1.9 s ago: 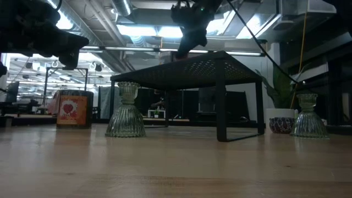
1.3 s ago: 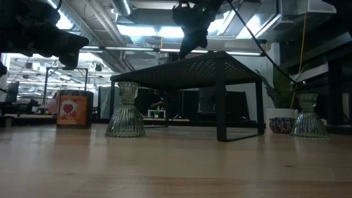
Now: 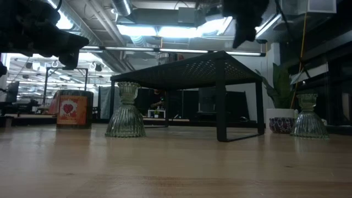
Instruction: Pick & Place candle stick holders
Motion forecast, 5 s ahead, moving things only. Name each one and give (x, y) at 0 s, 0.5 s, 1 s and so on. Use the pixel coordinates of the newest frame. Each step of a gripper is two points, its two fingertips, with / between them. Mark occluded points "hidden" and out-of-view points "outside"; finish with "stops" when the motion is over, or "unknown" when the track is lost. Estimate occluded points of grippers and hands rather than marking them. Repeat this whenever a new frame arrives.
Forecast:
robot's right gripper: (235, 45)/(235, 45) (275, 51)/(275, 51) (298, 51)/(298, 51) (315, 55)/(306, 60) (315, 62)/(305, 70) (309, 77)/(306, 82) (304, 82)/(304, 85) (308, 96)/(309, 98) (307, 102)/(308, 103) stops

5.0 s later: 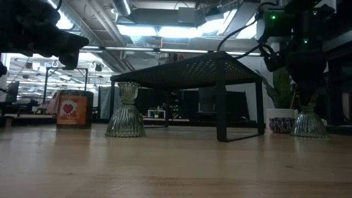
ribbed glass candlestick holder: (309, 116) (309, 116) (309, 116) (306, 92) (292, 61) (267, 52) (238, 48) (218, 52) (210, 57) (205, 60) (203, 62)
robot's right gripper: (305, 104)/(307, 104) (306, 104)/(307, 104) (307, 103)/(308, 104) (302, 78)/(303, 80) (294, 43)/(294, 48) (260, 24)/(259, 32) (237, 32)/(235, 39) (216, 41)/(216, 44) (208, 48)/(208, 51) (200, 48)/(200, 51) (197, 51)/(198, 54)

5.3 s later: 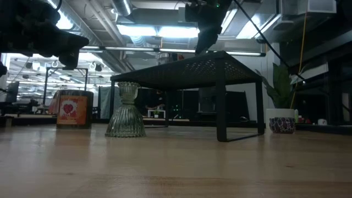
robot's right gripper: (197, 51)/(198, 54) (198, 51)/(198, 55) (197, 51)/(198, 55) (194, 49)/(195, 54) (197, 36)/(197, 42) (211, 43)/(210, 47) (211, 57)/(210, 59) (211, 60)/(211, 61) (208, 59)/(208, 59) (210, 58)/(210, 58) (227, 42)/(227, 43)

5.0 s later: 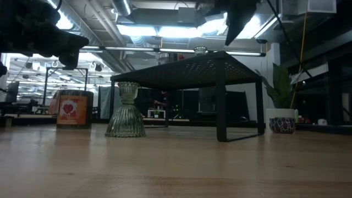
robot's right gripper: (227, 42)/(227, 43) (254, 53)/(254, 54) (265, 60)/(264, 62) (260, 60)/(270, 63) (266, 72)/(286, 73) (267, 86)/(292, 86) (270, 94)/(297, 94) (271, 97)/(298, 97) (268, 98)/(295, 98) (267, 104)/(294, 103) (268, 112)/(296, 110)

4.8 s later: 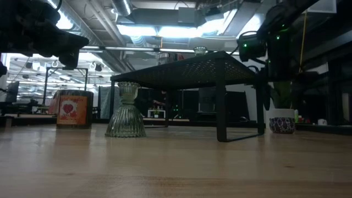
small dark patterned candle cup: (282, 125) (283, 125) (283, 125) (283, 125) (282, 119) (281, 107) (278, 93) (271, 72) (257, 59) (245, 53) (241, 55)
robot's right gripper: (268, 109)/(296, 107) (269, 120)/(298, 119) (271, 125)/(301, 125) (268, 125)/(295, 125) (270, 125)/(293, 125) (274, 116)/(297, 116) (269, 94)/(288, 96) (267, 69)/(280, 74) (253, 54)/(258, 62) (244, 46)/(241, 54) (240, 51)/(234, 59)

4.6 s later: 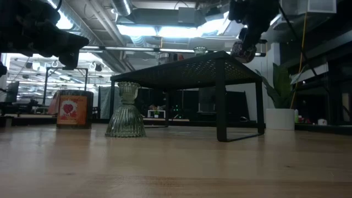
small dark patterned candle cup: (243, 52) (240, 56) (237, 60) (235, 62) (235, 63) (235, 63) (235, 64) (235, 64) (234, 65) stops
robot's right gripper: (244, 46)/(240, 54) (240, 53)/(234, 60) (238, 60)/(232, 67) (234, 59)/(229, 67) (235, 60)/(230, 67) (235, 60)/(230, 67) (234, 59)/(230, 67) (233, 60)/(230, 67) (233, 60)/(230, 67) (233, 60)/(230, 68) (240, 46)/(235, 56)

